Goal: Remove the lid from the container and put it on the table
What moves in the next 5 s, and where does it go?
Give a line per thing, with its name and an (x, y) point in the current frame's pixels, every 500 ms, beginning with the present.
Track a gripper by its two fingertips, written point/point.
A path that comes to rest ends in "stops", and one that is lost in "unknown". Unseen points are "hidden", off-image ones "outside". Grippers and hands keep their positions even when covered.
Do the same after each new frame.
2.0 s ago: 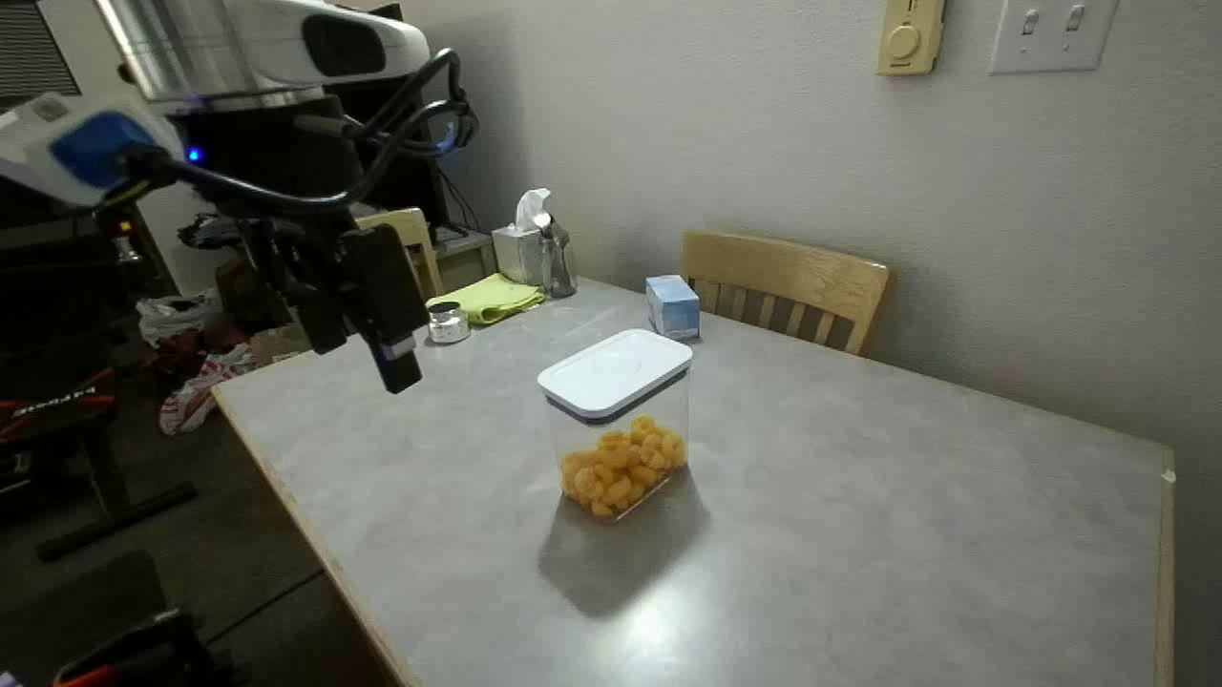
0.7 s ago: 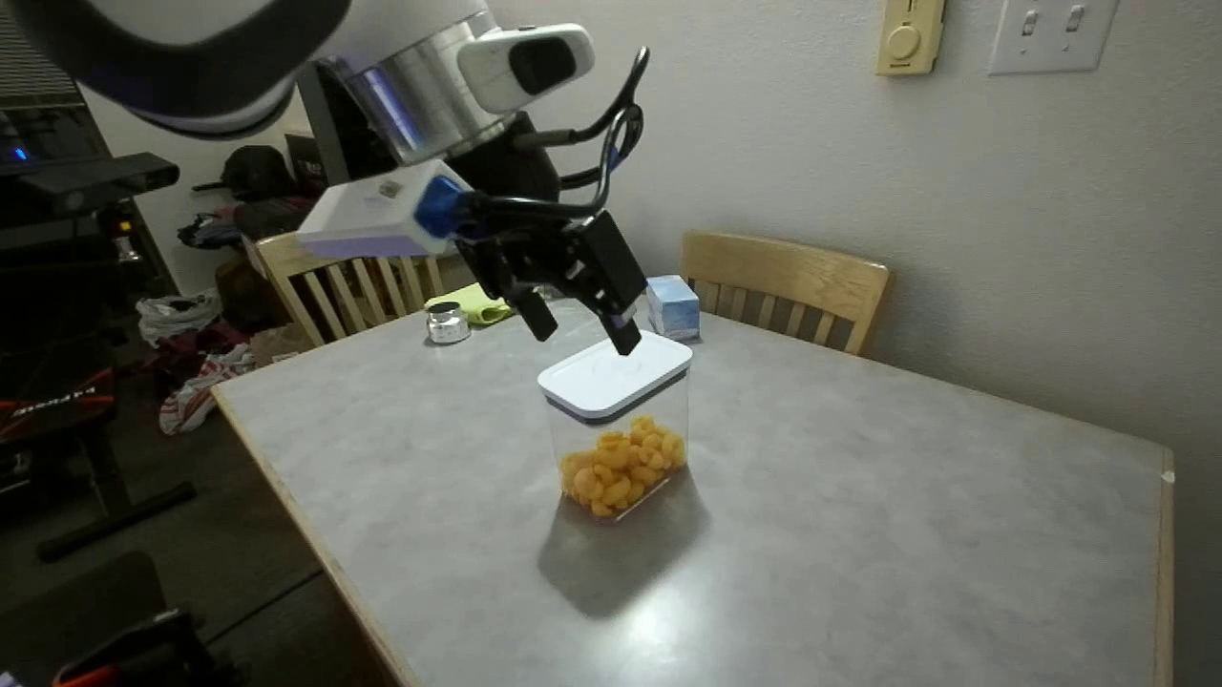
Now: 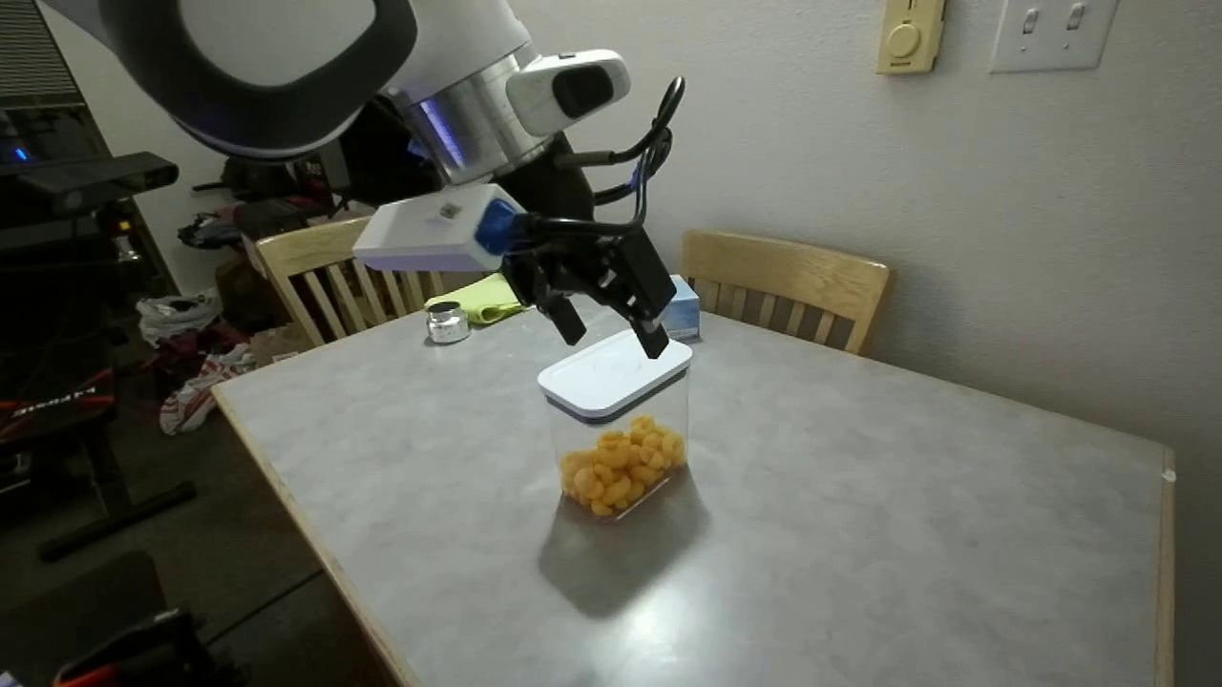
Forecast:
black robot gripper: (577, 340)/(655, 353) (621, 319)/(702, 323) (622, 302)/(689, 309) (617, 309)/(659, 314) (611, 316)/(629, 319) (608, 333)/(616, 335) (606, 361)/(615, 363) (611, 373)/(620, 375) (624, 366)/(632, 368) (648, 307)/(675, 311) (638, 309)/(663, 311)

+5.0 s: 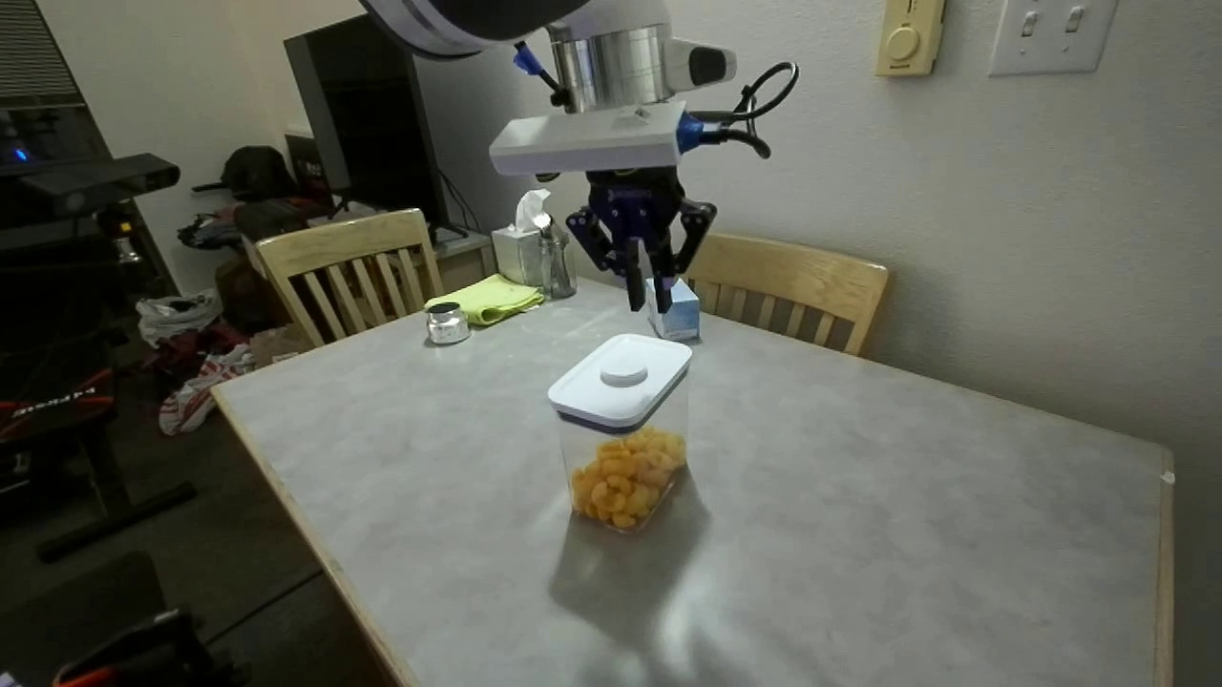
white lid: (621, 382) (621, 382) (621, 382) (618, 382) (614, 382) (628, 370) (653, 322) (652, 292) (639, 287) (624, 295) (601, 321)
black robot gripper: (638, 309)/(663, 311) (607, 333)/(667, 343) (588, 353)/(670, 368) (588, 356)/(659, 369) (591, 361)/(642, 372) (605, 349)/(654, 357) (628, 304)/(679, 307) (626, 277)/(676, 278) (614, 275)/(660, 274) (600, 286)/(641, 282) (582, 310)/(614, 310)

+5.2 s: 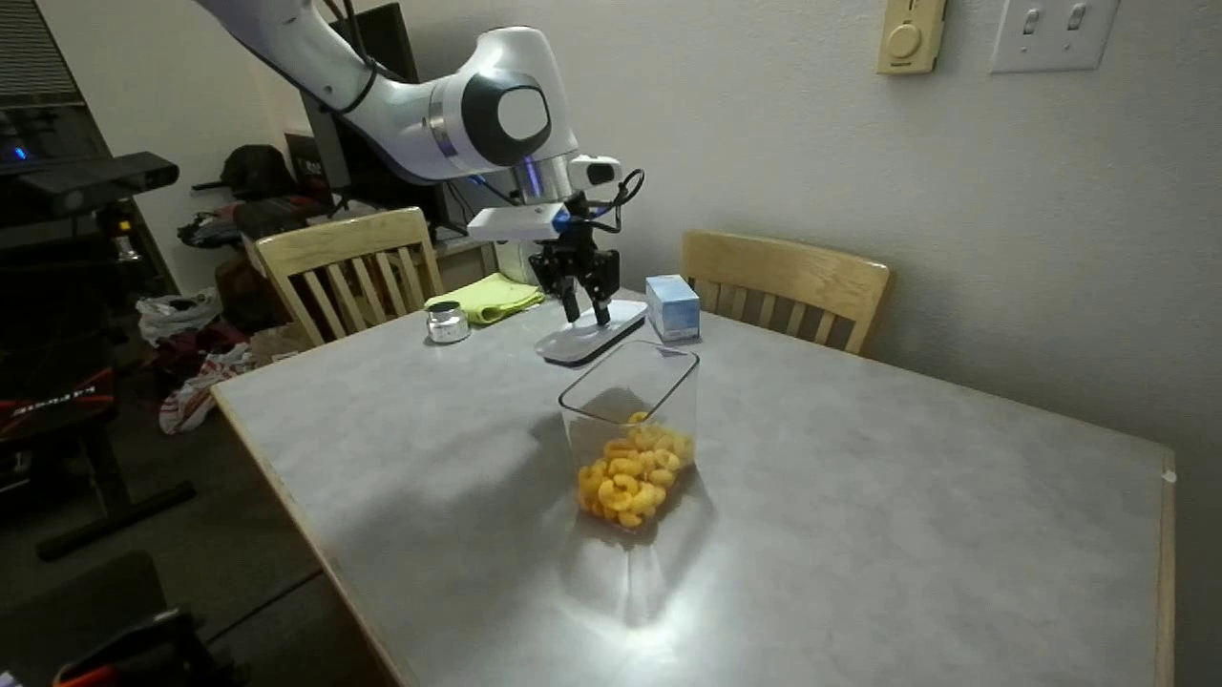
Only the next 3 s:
white lid: (592, 332) (569, 364) (548, 381) stops
black robot gripper: (575, 321)/(603, 322) (552, 348)/(579, 356) (532, 364)/(556, 374) (528, 376)/(554, 386) (527, 369)/(558, 380) (515, 336)/(561, 349) (508, 294)/(557, 305)

